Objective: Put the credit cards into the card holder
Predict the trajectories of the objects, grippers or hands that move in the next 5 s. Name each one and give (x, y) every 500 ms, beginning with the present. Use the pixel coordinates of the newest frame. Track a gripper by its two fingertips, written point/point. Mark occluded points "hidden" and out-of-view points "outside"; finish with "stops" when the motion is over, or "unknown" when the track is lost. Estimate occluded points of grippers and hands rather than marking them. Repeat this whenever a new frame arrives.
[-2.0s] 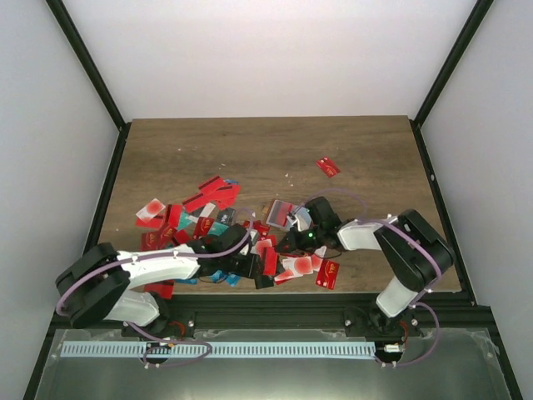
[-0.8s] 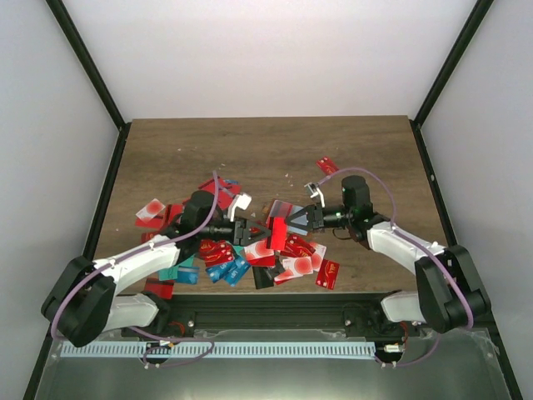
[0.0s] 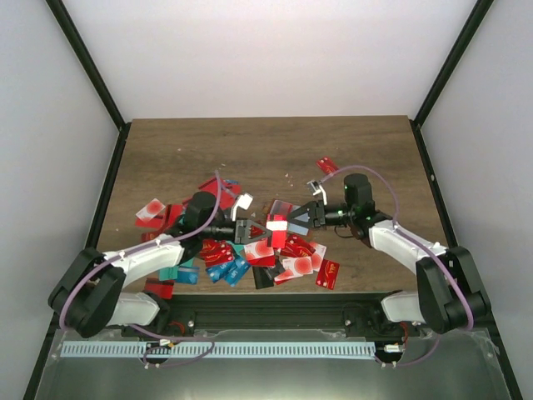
red card with black stripe: (277, 231) (288, 211) (287, 208) (286, 206) (289, 208) (287, 210) (283, 211) (284, 216) (285, 220) stops
robot's left gripper: (272, 233)/(272, 233) (283, 212)/(283, 212) (283, 209)/(283, 209) (283, 207)/(283, 207) (286, 208)/(286, 208) (283, 211)/(283, 211) (280, 211)/(280, 211) (280, 217)/(280, 217) (281, 220)/(281, 220) stops
robot's right gripper: (287, 217)/(289, 218) (312, 212)/(321, 218) (313, 219)/(321, 225) (311, 220)/(318, 225) (310, 219)/(315, 224) (309, 219)/(314, 223) (308, 218)/(313, 222) (308, 217)/(312, 221) stops

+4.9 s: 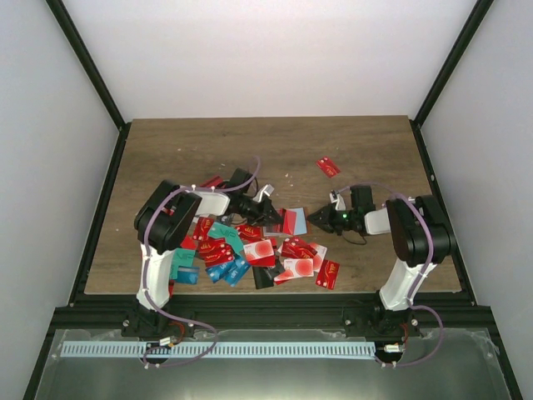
brown leather card holder: (285, 221) (285, 222) (285, 223) (284, 222) (280, 222) (276, 222) (273, 222) (274, 222) stops
robot's left gripper: (282, 222)/(282, 222) (284, 221)/(284, 221) (287, 222)/(287, 222) (290, 223)/(291, 222) (285, 223)/(295, 218) (264, 218)/(283, 214) (243, 211)/(264, 214) (248, 214)/(256, 216) (250, 215)/(253, 216) stops
robot's right gripper: (307, 219)/(309, 221) (309, 222)/(309, 223) (309, 224)/(310, 224) (309, 224)/(309, 225) (308, 225)/(309, 225) (308, 225)/(308, 225) (307, 224)/(308, 226) (302, 222)/(305, 226) (298, 221)/(301, 225) (298, 218)/(301, 222) (289, 218)/(292, 222)

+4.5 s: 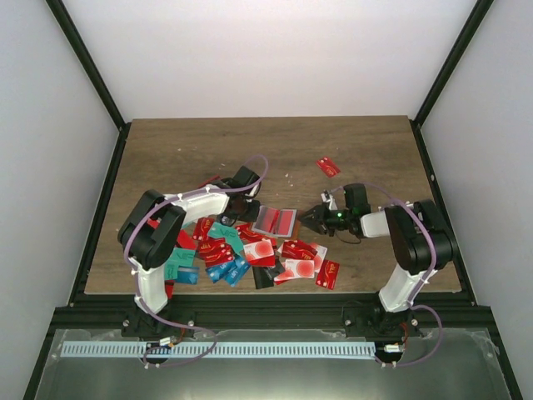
robot's left gripper: (251, 215)/(252, 216) (252, 216)/(253, 216) (261, 221)/(262, 221) (264, 222)/(266, 222) (260, 219)/(268, 218) (259, 224)/(270, 223) (265, 229)/(268, 229) stops
robot's right gripper: (298, 218)/(300, 222) (289, 218)/(291, 221) (273, 210)/(276, 213) (270, 217)/(272, 219) (271, 216)/(274, 217) (272, 213)/(275, 215) (272, 214)/(275, 215) (271, 214)/(273, 216) (270, 215)/(272, 217) (271, 217)/(272, 218) (274, 217)/(274, 217)

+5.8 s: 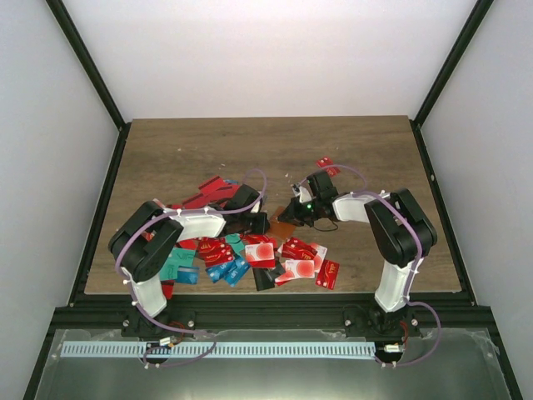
robot's left gripper: (265, 226)/(269, 227) (266, 226)/(269, 226) (266, 225)/(269, 225) (264, 224)/(268, 224) (279, 232)/(282, 232) (281, 231)/(282, 231) (282, 230)/(283, 230) (282, 230)/(283, 230) (282, 229)/(283, 229) (278, 220)/(278, 220) (282, 214)/(282, 214)

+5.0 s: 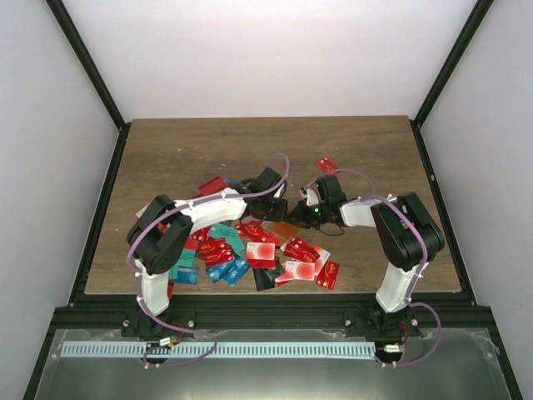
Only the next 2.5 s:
robot's left gripper: (282, 214)/(282, 214) (285, 216)/(285, 216) (276, 217)/(282, 218) (217, 168)/(246, 168) (152, 196)/(183, 190) (140, 202)/(170, 194)
robot's right gripper: (287, 221)/(287, 221) (288, 220)/(288, 220) (286, 214)/(296, 218) (297, 175)/(322, 179) (342, 195)/(373, 197) (353, 186)/(384, 187)

